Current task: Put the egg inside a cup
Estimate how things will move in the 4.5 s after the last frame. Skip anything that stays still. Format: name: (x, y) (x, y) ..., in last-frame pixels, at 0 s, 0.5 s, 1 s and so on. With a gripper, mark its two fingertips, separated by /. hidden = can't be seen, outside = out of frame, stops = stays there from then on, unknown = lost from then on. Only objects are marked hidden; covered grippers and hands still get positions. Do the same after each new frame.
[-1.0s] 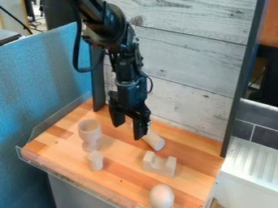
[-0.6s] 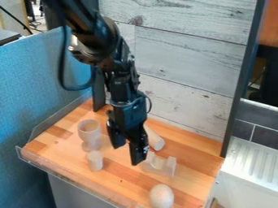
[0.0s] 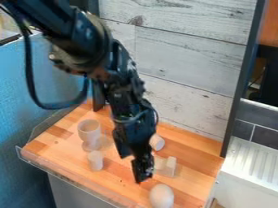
wooden egg: (162, 198) (162, 198) (162, 198) (151, 186) (134, 168) (117, 149) (101, 131) (96, 119) (91, 120) (90, 122)
black robot gripper: (124, 157)/(141, 182) (140, 174)/(158, 200) (147, 177)/(165, 203) (140, 172)/(158, 195) (124, 158)/(141, 176) (108, 144)/(125, 158) (90, 128)/(110, 136) (86, 119)/(106, 125) (81, 119)/(101, 126) (81, 119)/(100, 127)

